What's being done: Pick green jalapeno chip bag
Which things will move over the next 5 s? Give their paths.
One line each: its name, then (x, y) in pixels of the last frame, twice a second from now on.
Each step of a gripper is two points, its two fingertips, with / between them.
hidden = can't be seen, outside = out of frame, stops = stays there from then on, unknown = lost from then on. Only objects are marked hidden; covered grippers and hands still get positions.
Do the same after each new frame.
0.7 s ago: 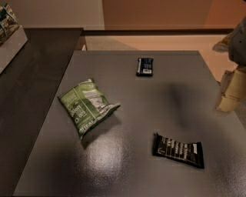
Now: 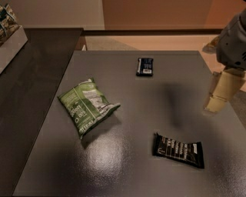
green jalapeno chip bag: (87, 107) (87, 107) (87, 107) (87, 107) (87, 107) (86, 107) (84, 108) (81, 109) (80, 108) (81, 100) (85, 82)
robot gripper: (208, 114)/(203, 50) (180, 118)/(182, 57) (152, 122)/(161, 65) (127, 125)/(138, 71) (108, 125)/(119, 74) (94, 126)/(105, 79) (90, 128)/(98, 87) (85, 130)/(90, 95) (82, 125)/(86, 103) (83, 112)/(87, 102) (87, 93)/(90, 84)

